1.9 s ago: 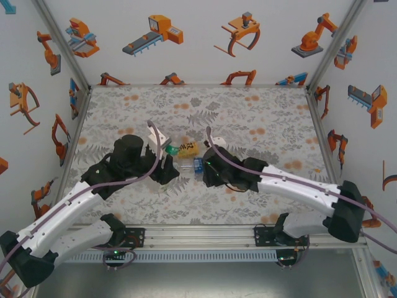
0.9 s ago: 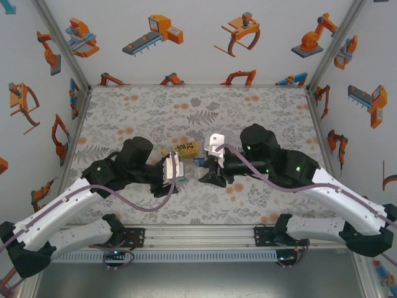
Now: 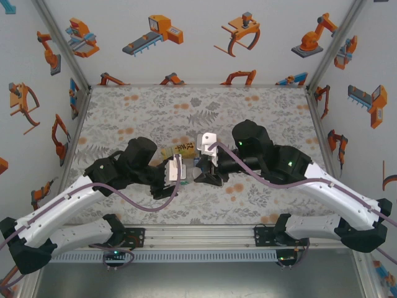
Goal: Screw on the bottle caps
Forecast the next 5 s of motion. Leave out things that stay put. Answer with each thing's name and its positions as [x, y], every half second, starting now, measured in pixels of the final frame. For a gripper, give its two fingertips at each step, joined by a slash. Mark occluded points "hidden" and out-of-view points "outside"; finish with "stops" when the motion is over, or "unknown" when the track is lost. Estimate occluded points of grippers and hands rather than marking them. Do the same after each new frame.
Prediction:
clear bottle with green label: [177, 183] [178, 184] [178, 184] [179, 183] [180, 182] [184, 180] [187, 178] [189, 176] [188, 177] [186, 179] [184, 180]
large translucent white cap: [197, 173] [197, 175] [197, 176] [195, 174] [196, 174] [200, 171] [202, 168] [205, 165] [206, 167] [204, 169] [203, 171]
robot's left gripper: [185, 176]/[185, 192] [186, 179]/[185, 194] [185, 181]/[185, 196] [185, 179]/[185, 194] [186, 174]/[187, 189] [188, 173]/[189, 187] [191, 172]/[193, 186] [194, 170]/[196, 184] [195, 171]/[196, 186] [194, 174]/[194, 190] [193, 175]/[193, 190]
robot's right gripper: [190, 174]/[191, 162] [190, 178]/[190, 166] [189, 180]/[189, 168] [187, 165]/[192, 158] [199, 156]/[206, 159] [207, 154]/[213, 159] [209, 152]/[214, 157] [209, 140]/[222, 145] [206, 161]/[212, 146] [202, 175]/[201, 157] [198, 172]/[198, 160]

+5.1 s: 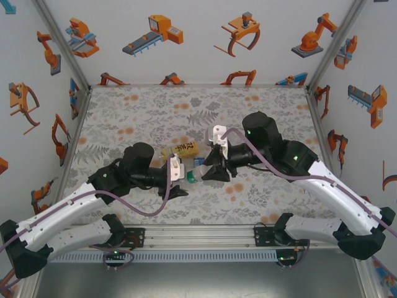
clear bottle with green label: [184, 181] [185, 179] [188, 176] [190, 177] [190, 179] [190, 178] [190, 176] [192, 172] [200, 165] [214, 151] [229, 130]
robot's left gripper: [192, 175]/[193, 191] [190, 173]/[192, 187] [195, 167]/[197, 182] [199, 173]/[199, 187] [200, 176]/[199, 190] [200, 177]/[199, 191] [198, 173]/[198, 188] [195, 168]/[197, 182] [193, 161]/[197, 181] [185, 156]/[192, 175] [165, 152]/[178, 167]
robot's right gripper: [198, 170]/[198, 159] [201, 154]/[207, 156] [206, 142]/[217, 147] [208, 168]/[212, 148] [205, 176]/[204, 157] [202, 174]/[200, 162] [199, 160]/[204, 153] [205, 150]/[212, 154] [210, 146]/[218, 148] [230, 124]/[240, 124] [230, 105]/[239, 103]

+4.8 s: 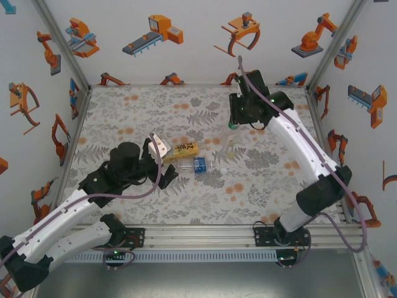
clear bottle with green label: [229, 137] [230, 121] [230, 121] [230, 122] [230, 120] [230, 120] [231, 121] [231, 122] hidden hidden [231, 122]
robot's left gripper: [169, 150]/[181, 166] [163, 154]/[176, 168] [162, 154]/[175, 169] [163, 154]/[176, 169] [162, 154]/[175, 169] [161, 155]/[174, 169] [161, 155]/[174, 169] [161, 156]/[174, 170] [162, 156]/[174, 170] [159, 154]/[173, 166] [143, 153]/[162, 160]
robot's right gripper: [232, 110]/[241, 109] [229, 98]/[237, 96] [228, 98]/[237, 97] [228, 98]/[236, 97] [228, 98]/[236, 96] [229, 95]/[237, 93] [228, 100]/[236, 98] [226, 100]/[239, 98] [221, 102]/[232, 97] [203, 149]/[206, 137] [193, 167]/[193, 151]

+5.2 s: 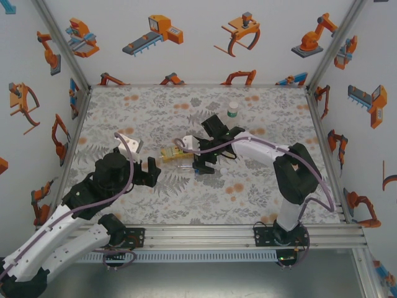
clear bottle with blue label: [194, 165] [194, 166] [196, 169] [201, 182] [196, 182] [192, 182] [192, 178] [191, 175] [188, 163] [186, 157] [189, 154]
robot's left gripper: [139, 153]/[159, 159] [139, 154]/[159, 160] [146, 154]/[164, 160] [167, 154]/[180, 163] [186, 163]/[194, 175] [194, 167]/[198, 180] [200, 176]/[201, 184] [198, 174]/[200, 182] [188, 161]/[194, 170] [187, 153]/[194, 162] [194, 148]/[199, 157]
robot's right gripper: [192, 170]/[192, 154] [194, 179]/[193, 165] [197, 184]/[195, 170] [205, 192]/[199, 178] [205, 192]/[197, 182] [199, 185]/[190, 181] [198, 181]/[189, 178] [201, 180]/[191, 175] [206, 172]/[209, 156] [205, 143]/[220, 139] [197, 136]/[210, 141]

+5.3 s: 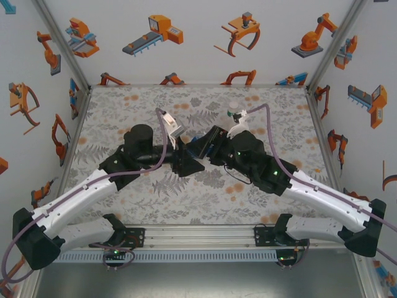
robot's left gripper: [200, 149]/[204, 158] [200, 149]/[205, 159] [199, 152]/[202, 161] [200, 153]/[203, 161] [199, 153]/[202, 161] [195, 154]/[199, 162] [198, 154]/[200, 163] [200, 153]/[204, 162] [205, 155]/[209, 164] [204, 156]/[207, 164] [195, 158]/[199, 167]
robot's right gripper: [197, 134]/[207, 139] [197, 135]/[208, 139] [196, 133]/[206, 137] [191, 134]/[202, 137] [194, 134]/[204, 137] [214, 124]/[225, 127] [205, 121]/[209, 123] [203, 119]/[208, 121] [201, 120]/[206, 122] [201, 121]/[209, 122] [222, 115]/[231, 118]

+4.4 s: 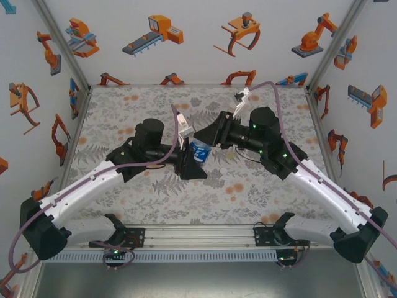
clear bottle with blue label: [198, 155] [190, 157] [185, 158] [180, 158] [178, 158] [177, 158] [177, 158] [176, 157] [173, 156] stops
robot's left gripper: [205, 157]/[208, 165] [196, 157]/[201, 166] [191, 158]/[197, 167] [186, 158]/[192, 166] [183, 157]/[190, 166] [183, 158]/[190, 166] [183, 158]/[189, 166] [182, 157]/[189, 165] [178, 155]/[186, 164] [176, 155]/[184, 163] [175, 154]/[183, 163]
robot's right gripper: [201, 122]/[207, 123] [218, 114]/[227, 116] [228, 139]/[237, 141] [232, 160]/[239, 160] [220, 162]/[229, 162] [220, 162]/[228, 162] [217, 164]/[223, 163] [206, 183]/[213, 182] stops

